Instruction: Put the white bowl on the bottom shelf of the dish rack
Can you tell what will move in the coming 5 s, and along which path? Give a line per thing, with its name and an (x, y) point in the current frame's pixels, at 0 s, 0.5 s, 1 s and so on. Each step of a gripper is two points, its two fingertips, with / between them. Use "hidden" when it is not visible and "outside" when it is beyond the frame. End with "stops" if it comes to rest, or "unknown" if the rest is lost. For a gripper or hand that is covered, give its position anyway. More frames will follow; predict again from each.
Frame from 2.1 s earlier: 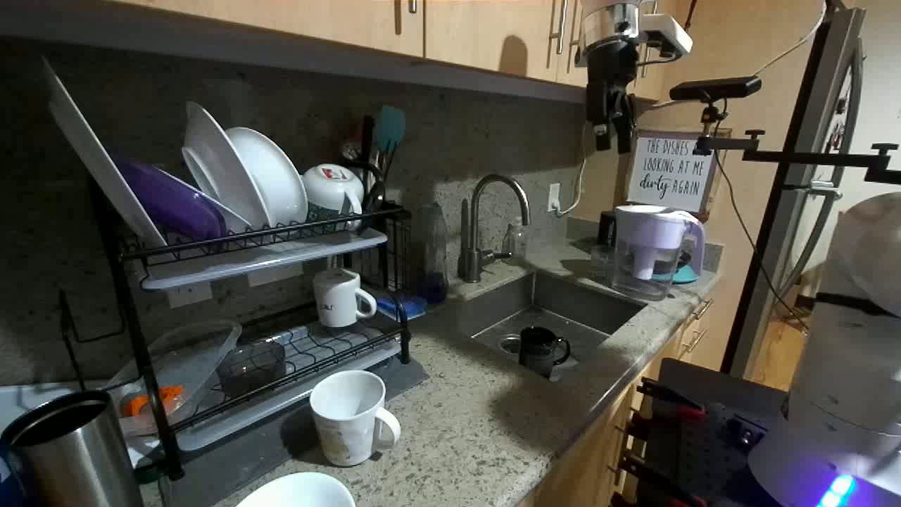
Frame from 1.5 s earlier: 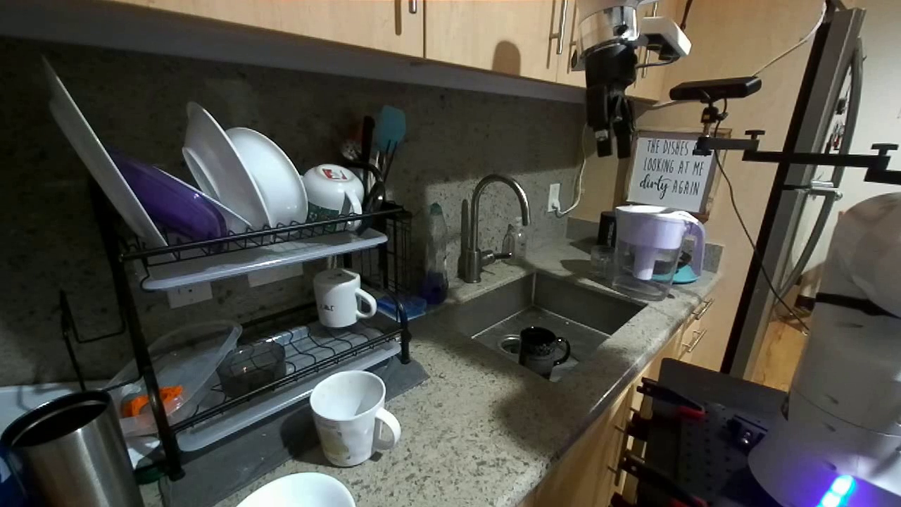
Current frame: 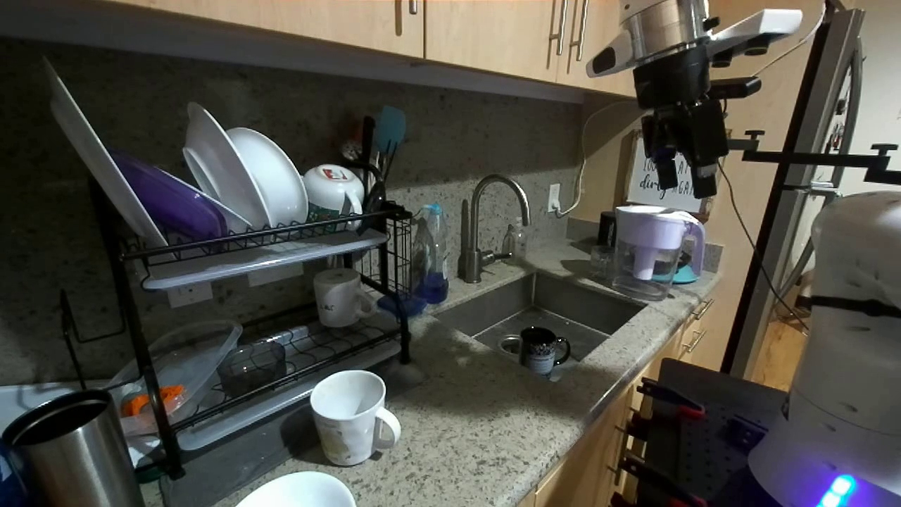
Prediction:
gripper: (666, 188)/(700, 196) (666, 190)/(702, 197) (679, 229)/(733, 238) (663, 282)/(732, 298) (639, 315)/(714, 347) (638, 315)/(714, 347) (638, 345)/(728, 380) (630, 402)/(745, 454) (627, 477)/outside outside (484, 494)/outside

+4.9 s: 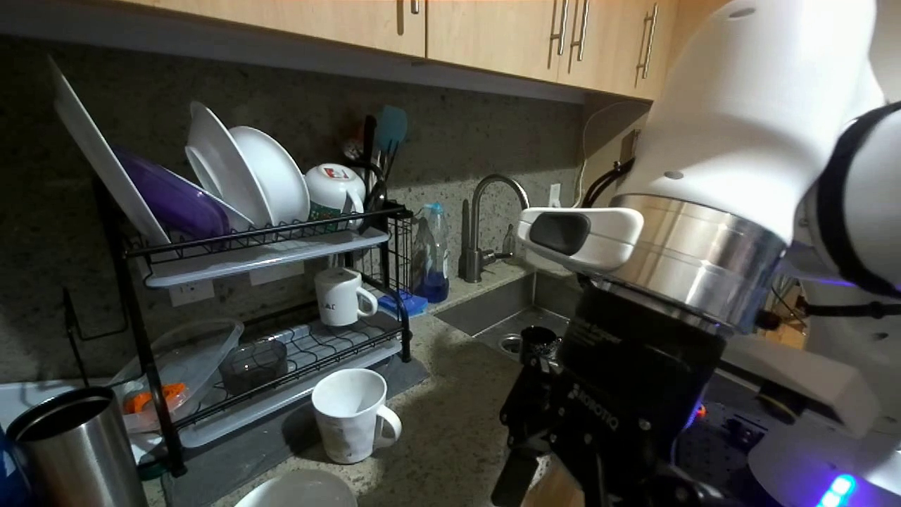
gripper: (502, 502)/outside (443, 470)/outside (416, 477)/outside (406, 473)/outside (405, 463)/outside (365, 440)/outside (358, 463)/outside (355, 459)/outside (324, 427)/outside (302, 470)/outside outside

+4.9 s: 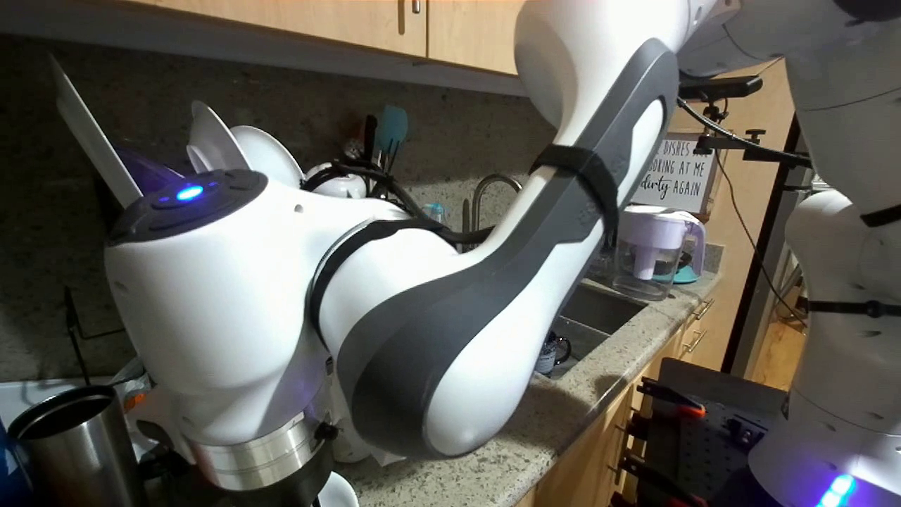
white bowl: (296, 506) hidden hidden hidden hidden (266, 458) (279, 420) (293, 394) (300, 380) (302, 374) (303, 365)
gripper: (298, 496)/outside outside outside outside outside (260, 494)/(259, 504) (276, 448)/(274, 457) (285, 420)/(282, 428) (289, 404)/(286, 411) (286, 392)/(282, 399) (287, 395)/(283, 402)

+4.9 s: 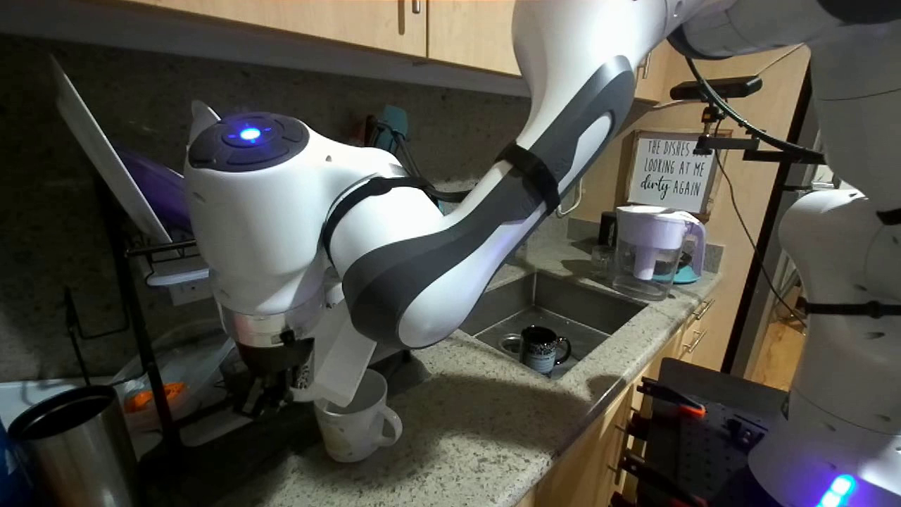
white bowl: (303, 369) (306, 355) (309, 340) (311, 331) (310, 328) (312, 323) stops
gripper: (286, 393)/(282, 399) (290, 387)/(286, 393) (286, 359)/(282, 364) (281, 345)/(277, 350) (280, 347)/(276, 351) (285, 337)/(280, 341) (283, 333)/(278, 337) (280, 331)/(275, 334) stops

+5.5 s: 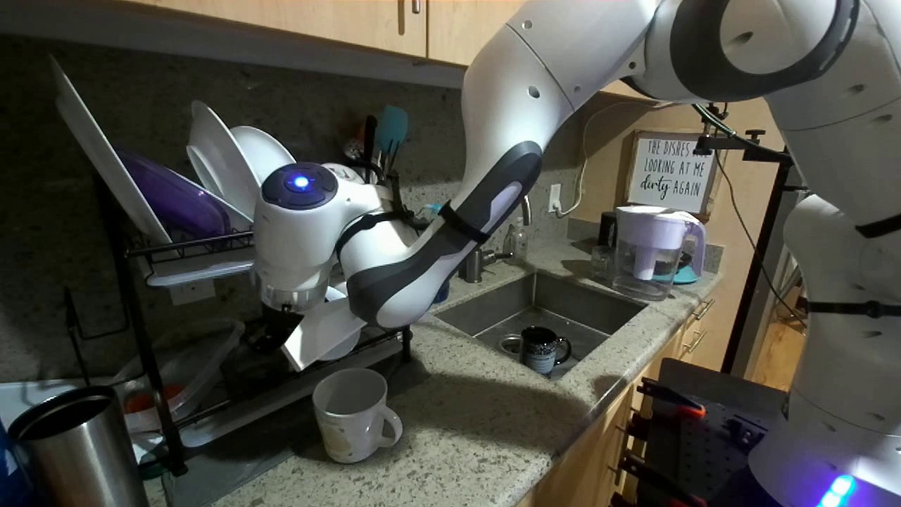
white bowl: (320, 332) (322, 323) (320, 316) (319, 313) (318, 313) (318, 316) (318, 317) (313, 320) (304, 326) stops
gripper: (289, 343)/(284, 346) (294, 339)/(290, 343) (287, 333)/(282, 336) (287, 330)/(281, 333) (283, 334)/(278, 336) (284, 338)/(279, 340) (284, 336)/(279, 339) (288, 335)/(270, 343) (289, 334)/(261, 347) (292, 320)/(240, 345) (304, 325)/(252, 354)

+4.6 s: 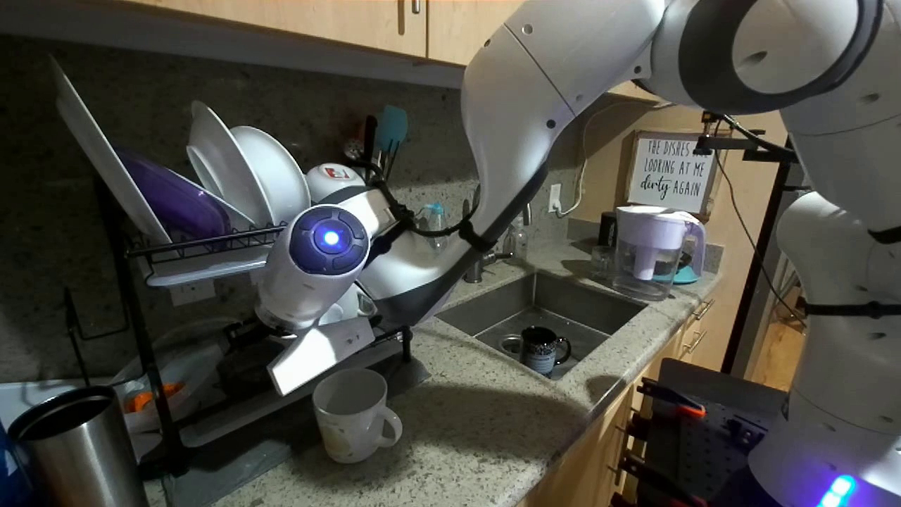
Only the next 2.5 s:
gripper: (292, 319)/(240, 345) (309, 329)/(256, 359) (325, 348)/(274, 385) (340, 380)/(297, 430) (362, 432)/(336, 502) (381, 453)/outside

